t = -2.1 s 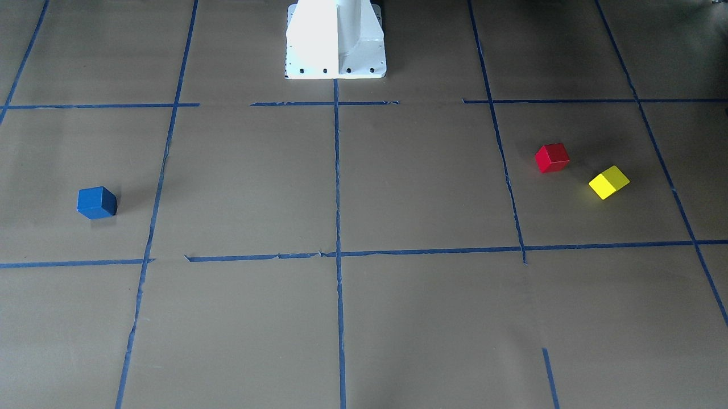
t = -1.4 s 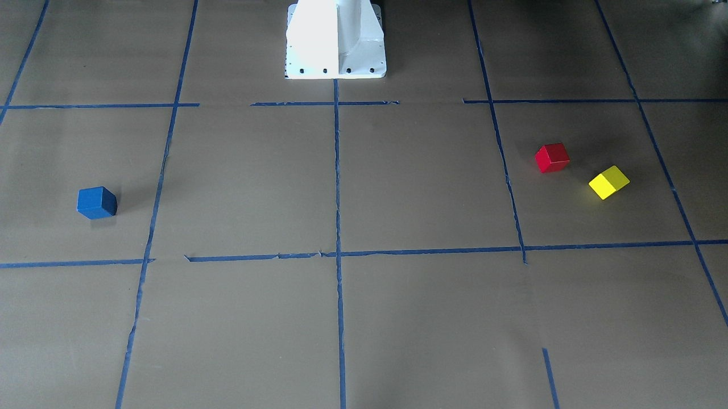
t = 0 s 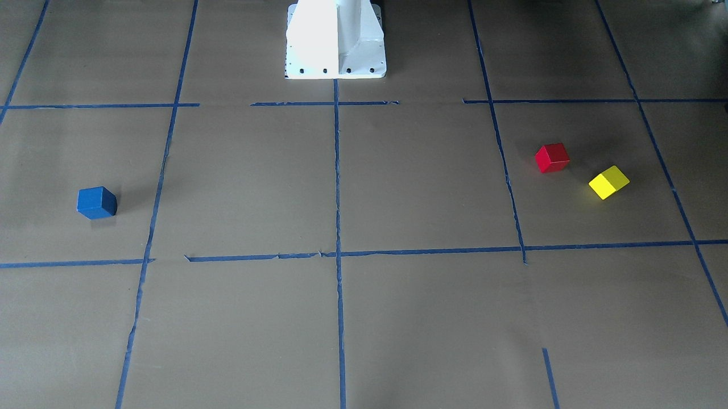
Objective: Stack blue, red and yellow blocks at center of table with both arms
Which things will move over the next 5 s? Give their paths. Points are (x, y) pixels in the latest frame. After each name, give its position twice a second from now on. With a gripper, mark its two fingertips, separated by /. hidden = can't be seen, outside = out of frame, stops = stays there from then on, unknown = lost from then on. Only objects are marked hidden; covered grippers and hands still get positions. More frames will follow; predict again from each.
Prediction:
blue block: (97, 202) (97, 202) (97, 202) (98, 202) (103, 202) (108, 202) (127, 202) (198, 195) (266, 187) (327, 179) (332, 179)
robot's right gripper: outside (9, 156)/outside (82, 182)/(39, 194) (108, 184)/(67, 196) (118, 191)/(77, 202) (121, 197)/(91, 205) (148, 196)/(125, 203) (271, 175)/(248, 178) (337, 170)/(314, 169) (344, 174)/(321, 173) (351, 172)/(329, 172)

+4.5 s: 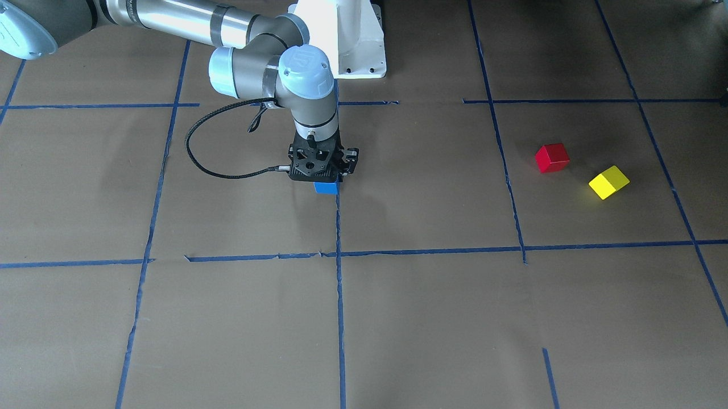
red block: (552, 158) (552, 158) (552, 158) (552, 158) (552, 158) (552, 158) (552, 158) (552, 158) (551, 158) (550, 159) (520, 160)
robot's left gripper: outside/(722, 104) outside/(720, 103) outside/(719, 103) outside/(701, 103) (666, 135)/(630, 128) (597, 144)/(564, 145) (582, 149)/(549, 151) (574, 152)/(541, 154) (568, 157)/(537, 159) (564, 160)/(536, 163) (543, 165)/(523, 165)
robot's right gripper: (343, 174)/(321, 173) (351, 172)/(328, 172) (353, 170)/(330, 171) (361, 162)/(321, 165) (304, 155)/(261, 159) (267, 153)/(224, 158) stops

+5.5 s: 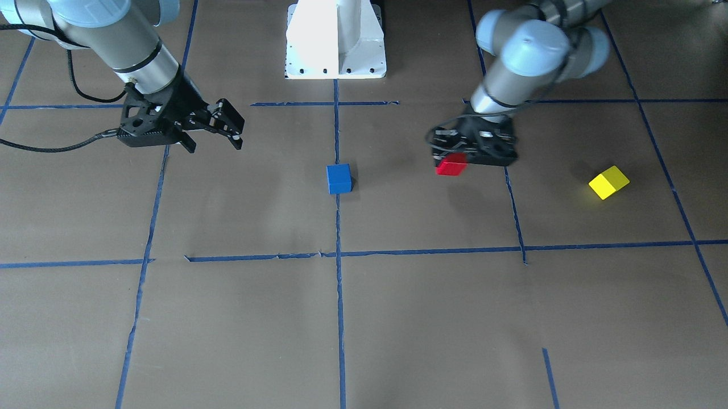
red block: (452, 161) (355, 159) (342, 171) stops
robot's left gripper: (462, 167)/(440, 165) (367, 162)/(342, 162) (355, 176)/(330, 176) (349, 175)/(325, 175) (347, 176)/(323, 178) (352, 177)/(329, 179) (352, 176)/(328, 177) (351, 175)/(327, 176) (353, 174)/(326, 176) (356, 166)/(320, 167) (408, 149)/(369, 147)
robot's right gripper: (240, 143)/(198, 147) (222, 148)/(180, 151) (214, 151)/(172, 153) (215, 152)/(173, 154) (216, 152)/(174, 154) (217, 151)/(174, 154) (217, 152)/(175, 154) (219, 152)/(177, 154) (219, 152)/(177, 154) (219, 152)/(177, 154) (210, 152)/(168, 154)

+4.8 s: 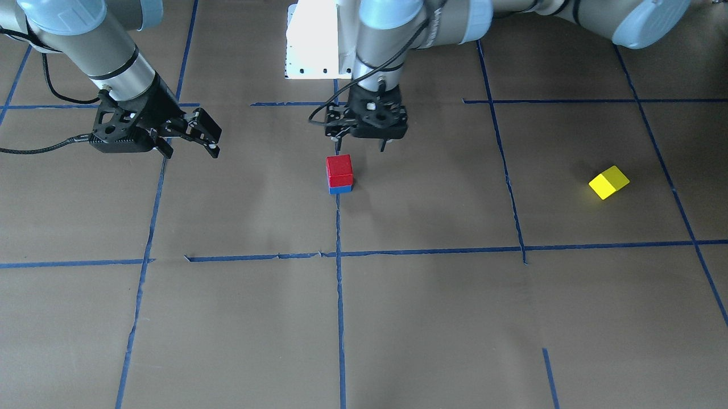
yellow block: (609, 182) (609, 182) (609, 182) (609, 182) (609, 182) (609, 182) (609, 182) (598, 178) (524, 157) (451, 135) (392, 128)
robot's left gripper: (377, 152)/(338, 151) (464, 156)/(424, 151) (583, 152)/(544, 148) (644, 156)/(611, 160) (639, 171)/(613, 184) (633, 175)/(607, 188) (625, 173)/(599, 187) (616, 176)/(597, 186) (579, 176)/(562, 182) (469, 144)/(447, 144) (393, 119)/(369, 118)
robot's right gripper: (216, 152)/(174, 154) (196, 151)/(154, 154) (184, 149)/(141, 152) (179, 147)/(136, 150) (178, 145)/(135, 148) (177, 146)/(133, 149) (177, 147)/(133, 149) (177, 147)/(134, 150) (177, 146)/(134, 149) (162, 144)/(119, 147) (130, 142)/(86, 146)

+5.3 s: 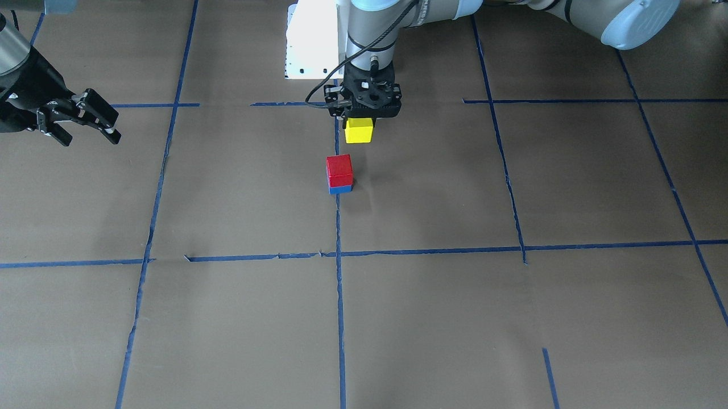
yellow block: (358, 127) (352, 136) (347, 144) (341, 153) stops
robot's left gripper: (370, 127)/(346, 127) (358, 139)/(333, 141) (352, 146)/(328, 147) (351, 153)/(326, 155) (352, 155)/(327, 157) (352, 156)/(327, 158) (357, 155)/(321, 158) (359, 148)/(315, 151) (428, 140)/(382, 139) (582, 142)/(533, 135) outside/(699, 123)
robot's right gripper: (119, 140)/(75, 143) (117, 139)/(73, 142) (117, 139)/(73, 142) (117, 138)/(73, 142) (118, 138)/(73, 142) (118, 139)/(74, 142) (119, 139)/(74, 142) (118, 139)/(74, 143) (84, 138)/(38, 143) outside outside

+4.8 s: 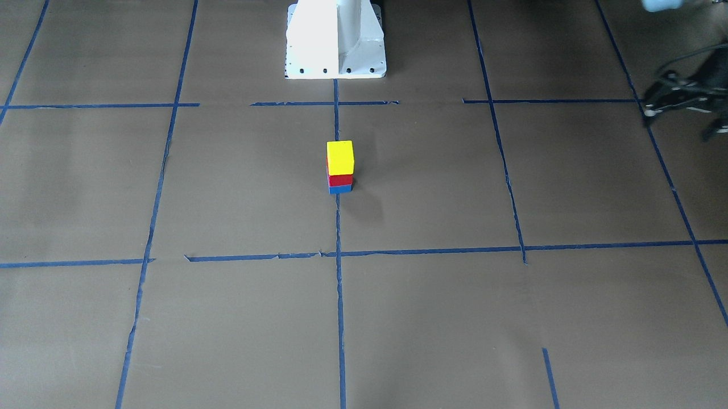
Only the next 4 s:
robot's left gripper: (694, 138)/(642, 126) outside outside outside outside/(716, 93) outside outside outside outside

